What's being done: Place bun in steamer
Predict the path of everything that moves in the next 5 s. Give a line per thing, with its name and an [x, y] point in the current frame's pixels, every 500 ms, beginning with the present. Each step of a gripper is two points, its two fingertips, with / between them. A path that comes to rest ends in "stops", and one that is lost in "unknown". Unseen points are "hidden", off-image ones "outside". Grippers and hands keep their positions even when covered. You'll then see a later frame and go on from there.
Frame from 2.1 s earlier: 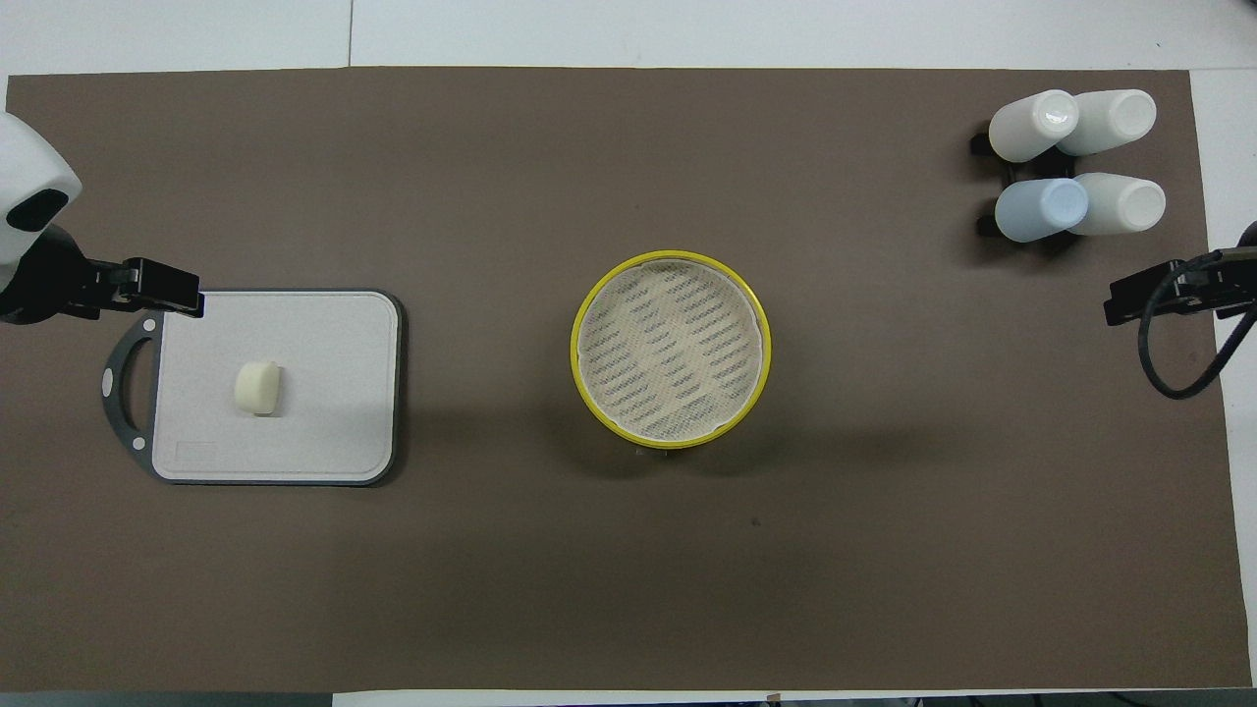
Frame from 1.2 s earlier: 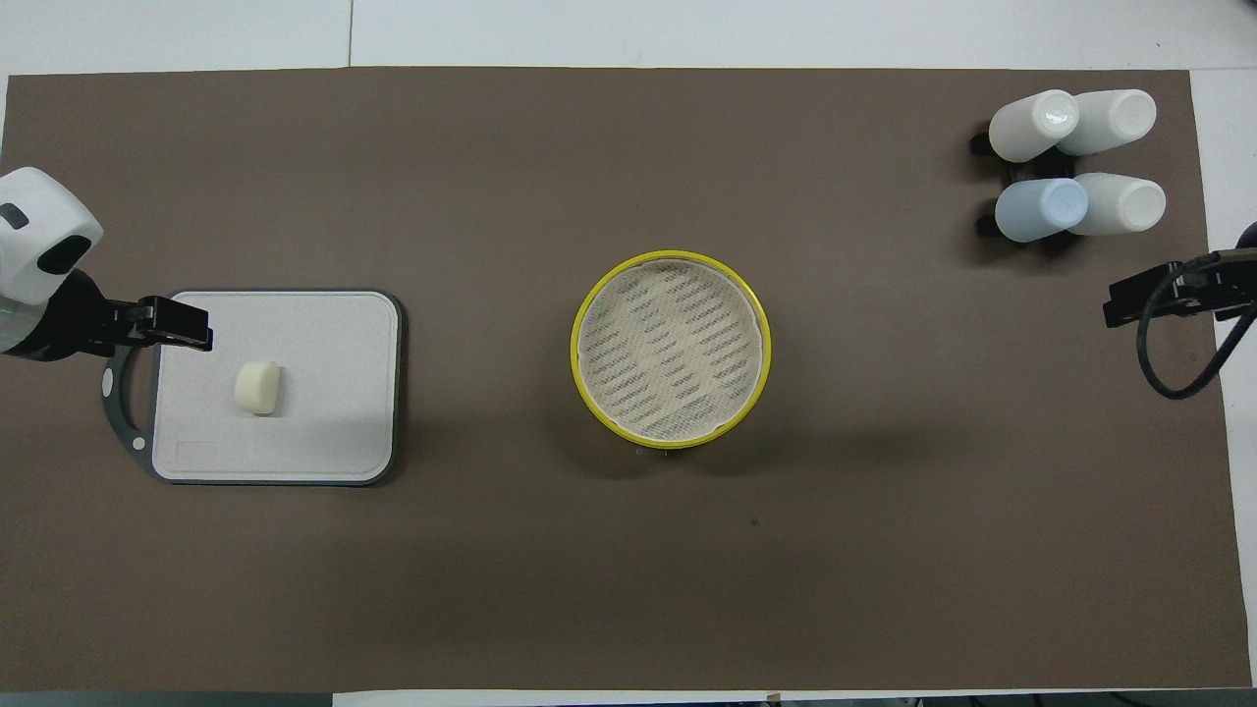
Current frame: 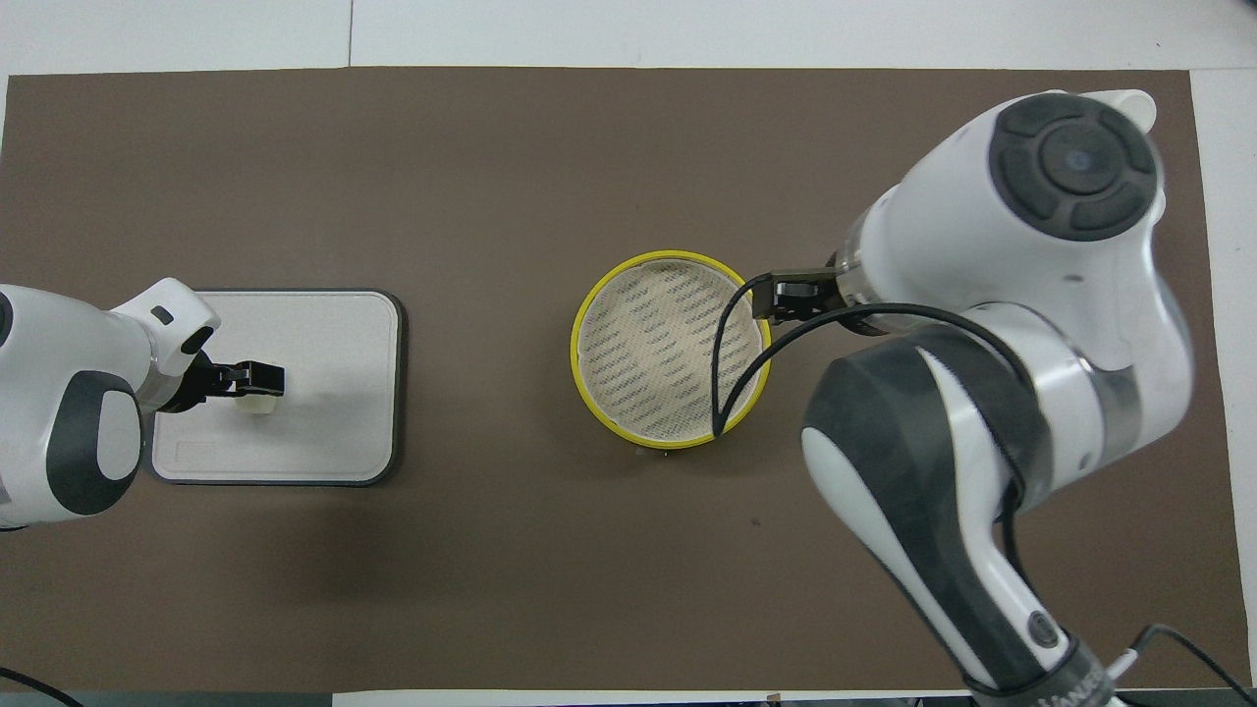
white bun: [257, 387] [257, 387] [257, 387] [257, 387] [257, 384] [267, 364] [332, 351] [431, 344] [521, 326] hidden hidden
yellow-rimmed steamer lid: [670, 348] [670, 348] [670, 348] [670, 348] [670, 348] [679, 340] [719, 306] hidden [1050, 208] [1069, 223] [1074, 223]
robot's left gripper: [275, 385]/[203, 392] [282, 387]/[213, 393] [286, 388]/[221, 394] [279, 388]/[241, 392] [268, 385]/[245, 387] [281, 361]/[257, 365] [341, 345]/[316, 352] [437, 340]/[413, 350] [576, 317]/[552, 330] [674, 340]/[649, 351] [667, 340]/[643, 352]
robot's right gripper: [870, 314]/[778, 313] [721, 330]/[638, 322] [636, 334]/[562, 323] [621, 325]/[548, 318] [608, 342]/[552, 338] [579, 347]/[573, 347] [622, 298]/[614, 298] [848, 217]/[840, 217] [962, 208]/[955, 209] [985, 225]/[978, 225] [986, 225]/[979, 226]

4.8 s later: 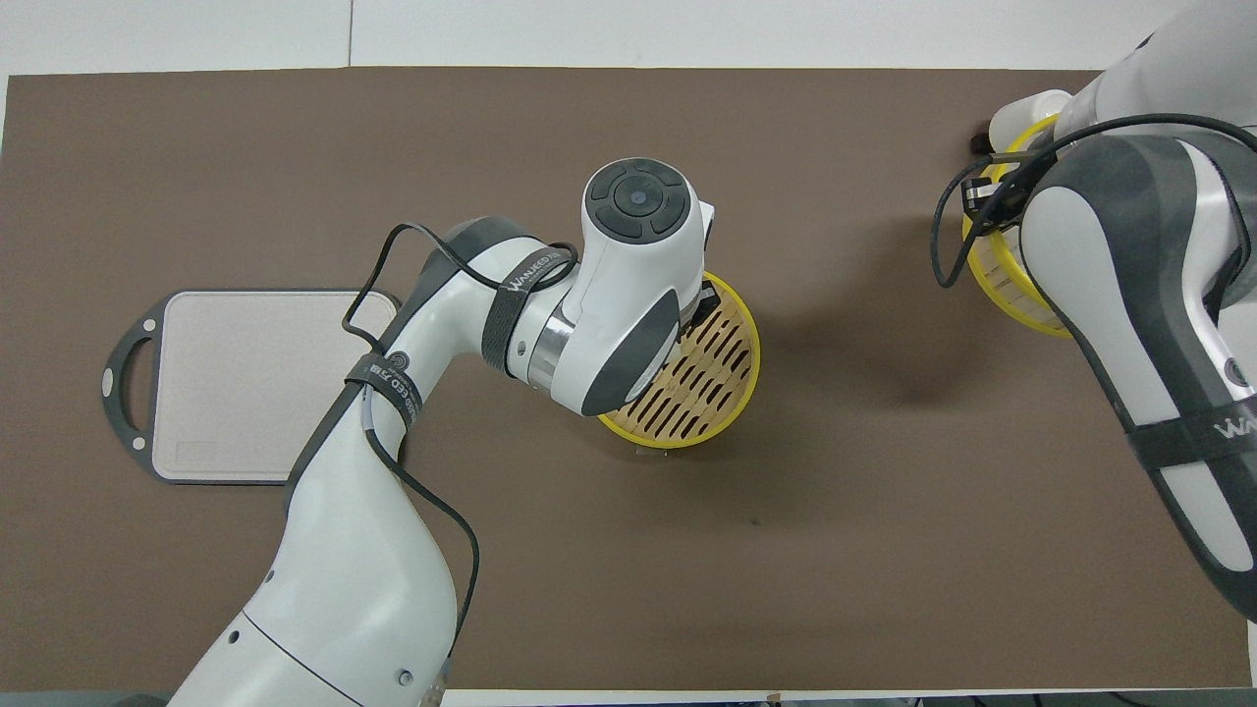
yellow-rimmed steamer lid: [1074, 224] [1072, 222] [1069, 221] [1046, 214] [945, 240] hidden [698, 337] [680, 340] [671, 339] stops
robot's left gripper: [671, 335]/[647, 347] [662, 348]/[639, 360] [681, 337]/[622, 367] [597, 287]/[530, 332] [401, 260]/[326, 300] [253, 277]/[167, 296] [204, 298]/[114, 312] [199, 335]/[106, 347] [199, 340]/[105, 350] [194, 335]/[99, 344] [198, 323]/[104, 331]
robot's right gripper: [988, 225]/[980, 225] [986, 225]/[978, 225] [984, 226]/[977, 226] [959, 217]/[951, 218] [792, 249]/[785, 249] [651, 304]/[645, 302] [601, 319]/[595, 317] [581, 323]/[575, 322] [578, 319]/[572, 317] [612, 326]/[551, 311] [672, 299]/[587, 286]

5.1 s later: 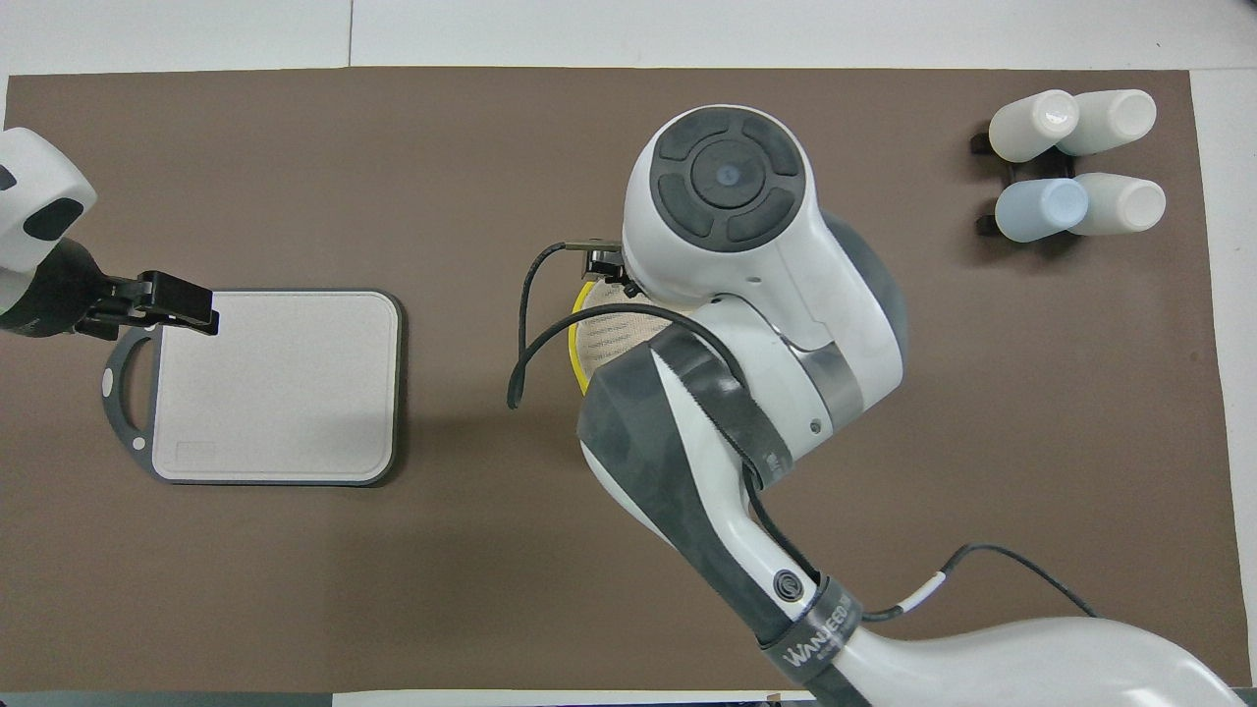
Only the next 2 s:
robot's right gripper: [707, 286]/[618, 276] [863, 222]/[770, 238] [1072, 225]/[971, 241] [1159, 265]/[1058, 277] [1166, 269]/[1065, 279]

